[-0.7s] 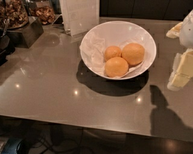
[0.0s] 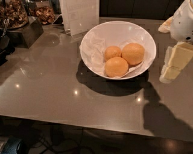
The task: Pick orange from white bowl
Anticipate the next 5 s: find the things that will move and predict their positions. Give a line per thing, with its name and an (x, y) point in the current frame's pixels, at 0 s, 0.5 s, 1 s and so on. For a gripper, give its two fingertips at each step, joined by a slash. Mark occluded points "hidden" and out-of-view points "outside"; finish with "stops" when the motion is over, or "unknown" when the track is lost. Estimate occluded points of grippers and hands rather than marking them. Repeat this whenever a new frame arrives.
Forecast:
robot gripper: (163, 81)/(159, 30) (158, 77)/(155, 28) (153, 72)/(149, 29) (147, 68)/(143, 30) (144, 66)/(141, 31) (142, 65)/(140, 31) (140, 64)/(139, 31) (136, 62)/(136, 32) (132, 64)/(132, 36) (130, 67)/(130, 41) (131, 69)/(131, 44)

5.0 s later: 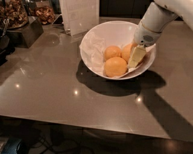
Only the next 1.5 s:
large orange: (133, 54) (132, 55) (133, 56) (138, 51)
robot gripper: (131, 69)/(131, 44) (131, 68)/(132, 46) (132, 67)/(134, 47) (136, 64)/(139, 41)

